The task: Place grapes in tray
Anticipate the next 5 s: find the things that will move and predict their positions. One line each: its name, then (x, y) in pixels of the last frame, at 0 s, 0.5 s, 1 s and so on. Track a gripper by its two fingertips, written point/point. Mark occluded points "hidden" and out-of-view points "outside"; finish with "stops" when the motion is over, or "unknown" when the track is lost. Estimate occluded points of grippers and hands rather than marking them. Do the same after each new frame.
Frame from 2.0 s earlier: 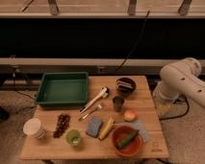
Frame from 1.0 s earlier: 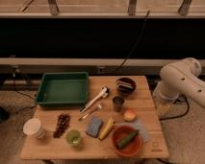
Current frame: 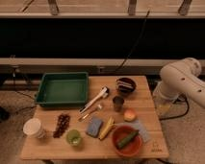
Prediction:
robot's right gripper: (157, 116)/(152, 97) (157, 116)/(151, 97) (139, 112)/(132, 93) (112, 108)/(105, 90) (90, 108)/(81, 92) (79, 114)/(68, 100) (79, 114)/(68, 100) (79, 114)/(68, 100) (76, 111)/(64, 98) (73, 112)/(60, 100) (70, 116)/(57, 106)

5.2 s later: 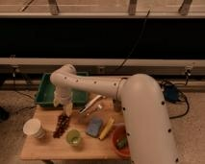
bunch of dark red grapes: (62, 125) (62, 125) (62, 125) (62, 126) (61, 127) (60, 124) (60, 116) (63, 104) (66, 91) (67, 87) (69, 87)
robot's right gripper: (68, 117)/(55, 108) (68, 120)/(54, 112) (70, 122)/(55, 114) (70, 123)/(56, 117) (65, 123)/(61, 121) (61, 120)/(60, 120) (59, 114)/(58, 113) (63, 102)/(62, 101) (65, 89)/(64, 88) (68, 85)/(64, 82) (73, 91)/(62, 80)

